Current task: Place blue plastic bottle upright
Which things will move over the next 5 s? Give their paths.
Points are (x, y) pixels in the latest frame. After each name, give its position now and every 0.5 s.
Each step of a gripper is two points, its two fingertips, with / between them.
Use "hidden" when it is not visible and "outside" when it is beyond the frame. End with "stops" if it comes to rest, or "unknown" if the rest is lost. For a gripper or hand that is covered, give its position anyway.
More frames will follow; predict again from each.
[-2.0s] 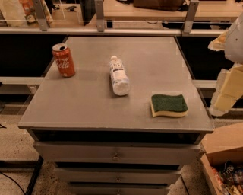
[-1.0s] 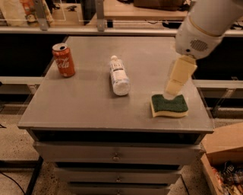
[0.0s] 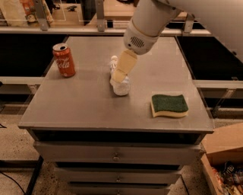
clear plastic water bottle: (119, 76) (119, 76) (119, 76) (119, 76) (119, 76) (119, 76) (118, 76) (117, 77) (117, 73) (118, 65) (121, 51)
robot gripper with yellow fingers: (114, 84)/(131, 43) (100, 82)/(124, 47) (91, 83)/(123, 52) (89, 84)/(125, 57) (91, 86)/(127, 61) (98, 85)/(125, 67) (104, 82)/(121, 70) (104, 82)/(120, 70) (102, 77)/(119, 66) (102, 68)/(120, 58) (105, 54)/(123, 44)

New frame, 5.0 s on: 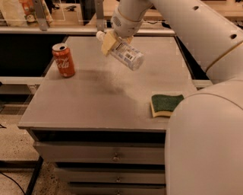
clear plastic water bottle: (121, 51) (121, 55) (121, 59) (120, 61) (120, 60) (119, 55) (119, 53) (120, 53) (121, 53) (121, 50) (123, 46)
robot gripper with yellow fingers: (105, 54)/(123, 44) (104, 56)/(120, 45) (103, 58)/(116, 46) (102, 59)/(113, 46) (102, 58)/(113, 46) (103, 54)/(114, 43) (105, 53)/(115, 42) (106, 52)/(116, 43) (107, 53)/(117, 43) (107, 49)/(117, 39) (108, 45)/(119, 36)

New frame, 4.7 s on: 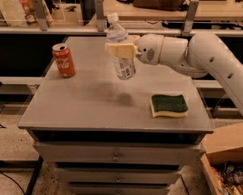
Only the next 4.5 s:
clear plastic water bottle: (121, 48) (124, 45) (125, 48) (124, 54) (124, 58) (123, 61) (123, 61) stops
robot gripper with yellow fingers: (106, 48)/(117, 38) (109, 44)/(121, 35) (110, 47)/(122, 37) (110, 53)/(122, 43) (111, 59)/(122, 48) (112, 62)/(123, 51) (111, 62)/(123, 51) (111, 66)/(127, 48) (116, 70)/(137, 43) (120, 70)/(145, 40)

